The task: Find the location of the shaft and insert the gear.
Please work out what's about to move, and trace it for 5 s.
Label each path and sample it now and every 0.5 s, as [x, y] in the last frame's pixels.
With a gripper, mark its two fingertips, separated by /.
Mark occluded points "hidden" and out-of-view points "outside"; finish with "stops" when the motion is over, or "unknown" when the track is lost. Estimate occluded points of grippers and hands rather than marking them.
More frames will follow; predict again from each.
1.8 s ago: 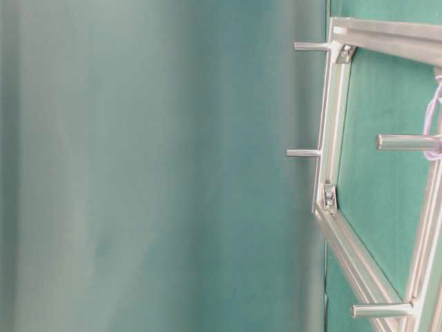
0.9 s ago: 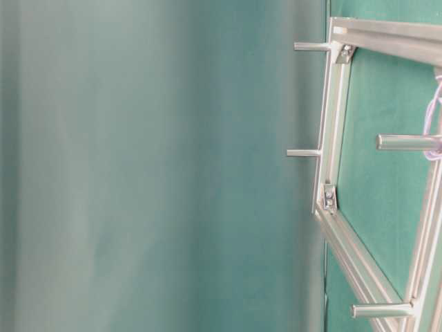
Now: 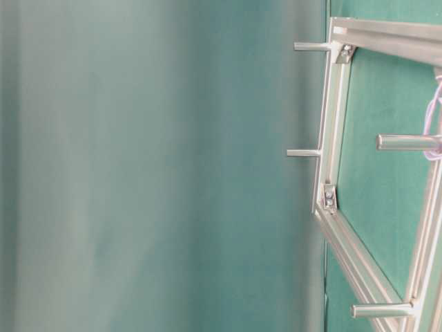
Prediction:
blue plastic gear: hidden hidden [320, 1] [336, 39] [353, 78] [369, 116] [372, 131] [374, 145] [372, 158] [363, 153] [370, 144]
black robot gripper: outside outside outside outside outside [365, 121]/[349, 122] [369, 137]/[351, 136] [372, 154]/[354, 150] [370, 167]/[353, 162] [359, 161]/[344, 157] [368, 148]/[350, 145]

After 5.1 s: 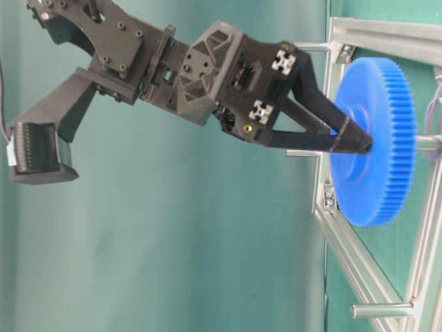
blue plastic gear: [373, 142] [379, 140] [380, 140] [380, 140] [380, 141] [380, 142] [390, 141] [399, 141] [420, 141] [427, 141] [429, 141]
black robot gripper: [371, 145]/[352, 142] [379, 142]/[359, 140] [379, 142]/[359, 140] [378, 143]/[359, 141] [377, 145]/[359, 143] [377, 146]/[359, 144] [387, 144]/[368, 142] [399, 144]/[378, 142] [427, 144]/[402, 142] [433, 144]/[405, 144] [391, 148]/[364, 147]

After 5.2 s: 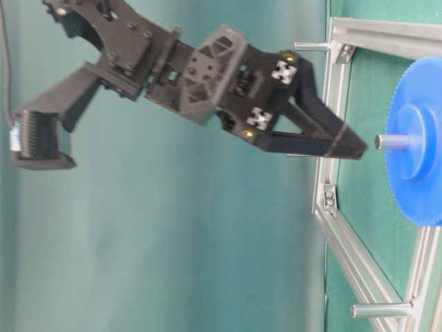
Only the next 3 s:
black robot gripper: [365, 150]/[338, 149] [338, 143]/[311, 142] [323, 83]/[299, 92] [310, 23]/[287, 37] [304, 0]/[280, 7] [307, 0]/[284, 2] outside

